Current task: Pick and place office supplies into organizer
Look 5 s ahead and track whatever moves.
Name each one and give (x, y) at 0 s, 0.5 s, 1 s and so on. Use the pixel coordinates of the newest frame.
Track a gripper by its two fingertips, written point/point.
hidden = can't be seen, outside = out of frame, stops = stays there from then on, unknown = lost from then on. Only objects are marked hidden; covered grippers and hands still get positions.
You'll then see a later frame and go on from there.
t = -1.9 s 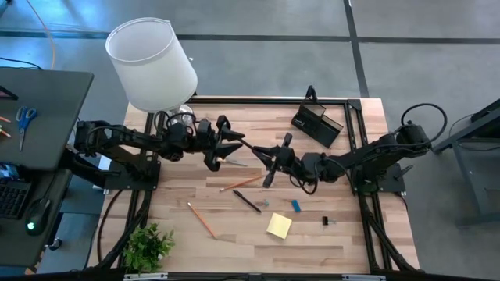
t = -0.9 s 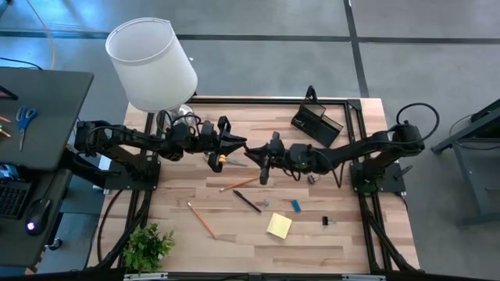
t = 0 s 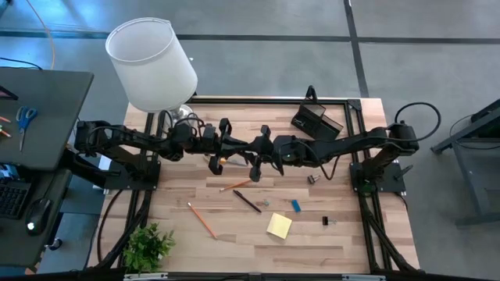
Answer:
black pen: (241, 148) (241, 148) (269, 125) (301, 102) (311, 100) (310, 102) (310, 106) stops
robot's left gripper: (247, 146)/(247, 147) (247, 147)/(247, 149) (244, 134)/(243, 144) (237, 132)/(236, 143) (236, 131)/(236, 143) (236, 131)/(236, 143) (237, 132)/(236, 144) (236, 133)/(235, 145) (237, 140)/(236, 150) stops
robot's right gripper: (235, 151)/(236, 148) (237, 150)/(238, 149) (254, 124)/(254, 123) (298, 90)/(299, 90) (314, 90)/(315, 90) (314, 96)/(317, 95) (305, 98)/(309, 96) (283, 138)/(284, 134) (262, 165)/(263, 159) (248, 179)/(248, 174) (251, 182)/(250, 177)

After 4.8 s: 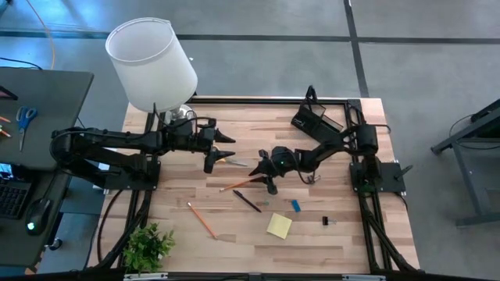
orange pencil: (241, 183) (240, 182) (240, 181) (247, 175) (257, 161) (262, 149) (266, 137) (255, 140) (250, 144) (250, 147) (248, 149)
robot's left gripper: (236, 143)/(235, 153) (236, 142)/(236, 152) (237, 142)/(237, 153) (236, 141)/(236, 152) (229, 136)/(229, 148) (242, 129)/(243, 140) (248, 132)/(247, 143) (250, 141)/(249, 152) (251, 140)/(251, 151) (249, 139)/(249, 150) (250, 145)/(250, 146)
robot's right gripper: (250, 181)/(249, 177) (252, 183)/(251, 179) (250, 181)/(250, 181) (250, 175)/(250, 174) (275, 150)/(275, 150) (287, 144)/(287, 143) (276, 143)/(276, 143) (258, 148)/(258, 148) (262, 148)/(262, 147) (259, 155)/(259, 154) (256, 158)/(256, 157)

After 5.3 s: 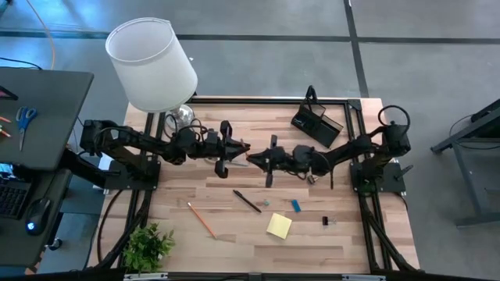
orange pencil: (245, 151) (243, 152) (243, 152) (243, 152) (244, 151) (248, 148) (286, 110) (305, 100) (311, 98) (313, 99) (313, 102)
robot's left gripper: (250, 146)/(250, 146) (251, 148)/(251, 148) (250, 148)/(250, 148) (250, 149)/(250, 149) (250, 150)/(250, 150) (249, 141)/(249, 148) (242, 135)/(242, 145) stops
robot's right gripper: (246, 160)/(246, 159) (241, 163)/(241, 160) (242, 158)/(243, 152) (242, 153)/(242, 151) (242, 152)/(242, 152) (248, 146)/(248, 146) (281, 103)/(281, 103) (306, 97)/(306, 97) (309, 91)/(309, 91) (312, 99)/(313, 98) (312, 105)/(314, 104)

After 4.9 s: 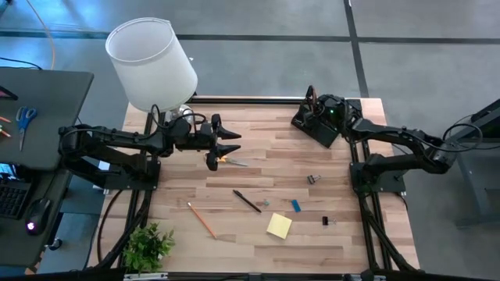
black pen: (247, 201) (247, 201) (247, 201) (247, 201) (247, 201) (247, 201) (247, 201) (247, 201) (247, 201) (256, 194) (264, 187)
robot's left gripper: (241, 137)/(241, 146) (238, 137)/(237, 146) (237, 137)/(236, 146) (224, 133)/(225, 142) (223, 137)/(223, 146) (223, 146)/(222, 154) (222, 152)/(220, 161) (223, 150)/(221, 158) (222, 151)/(220, 159) (222, 150)/(221, 159) (222, 157)/(217, 166)
robot's right gripper: (312, 105)/(314, 104) (310, 106)/(315, 104) (288, 123)/(291, 119) (267, 162)/(268, 157) (251, 191)/(252, 184) (243, 208)/(245, 202) (248, 209)/(251, 203) (249, 207)/(252, 202) (250, 205)/(251, 204) (257, 200)/(258, 198) (276, 195)/(277, 194)

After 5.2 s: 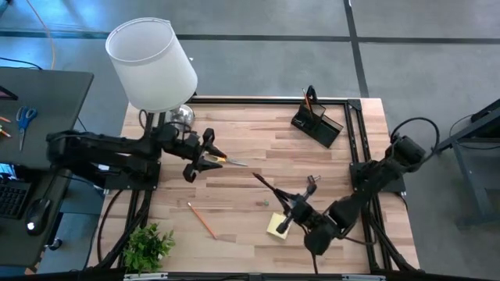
black pen: (266, 184) (246, 180) (232, 168) (227, 154) (224, 148) (223, 149) (224, 149) (225, 149) (230, 151) (232, 151) (235, 143)
robot's left gripper: (227, 158)/(223, 166) (230, 160)/(225, 169) (226, 155)/(221, 164) (217, 148)/(213, 159) (221, 145)/(219, 156) (224, 150)/(223, 151) (226, 148)/(226, 148) (228, 149)/(228, 150) (233, 153)/(233, 153) (238, 155)/(238, 156) (235, 149)/(235, 154)
robot's right gripper: (274, 191)/(275, 190) (253, 185)/(254, 183) (241, 171)/(241, 170) (238, 155)/(238, 154) (231, 151)/(231, 150) (229, 150)/(229, 149) (226, 149)/(226, 148) (226, 152)/(226, 148) (225, 154)/(225, 148) (225, 155)/(225, 154) (227, 147)/(228, 147)

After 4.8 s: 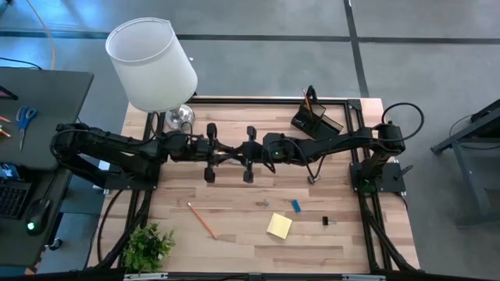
black pen: (232, 151) (238, 130) (273, 89) (299, 96) (310, 100) (310, 102) (310, 104) (312, 108) stops
robot's left gripper: (238, 152)/(238, 155) (226, 142)/(226, 151) (218, 143)/(217, 152) (218, 144)/(217, 154) (218, 144)/(217, 153) (218, 144)/(217, 154) (218, 145)/(217, 155) (218, 145)/(217, 155) (218, 146)/(217, 155) (213, 144)/(213, 154) (211, 152)/(209, 161)
robot's right gripper: (226, 153)/(226, 152) (236, 130)/(236, 129) (268, 87)/(269, 86) (303, 91)/(304, 91) (314, 95)/(315, 95) (313, 97)/(317, 96) (309, 99)/(314, 98) (305, 91)/(308, 90) (295, 103)/(296, 103) (272, 149)/(272, 148) (266, 182)/(267, 181)

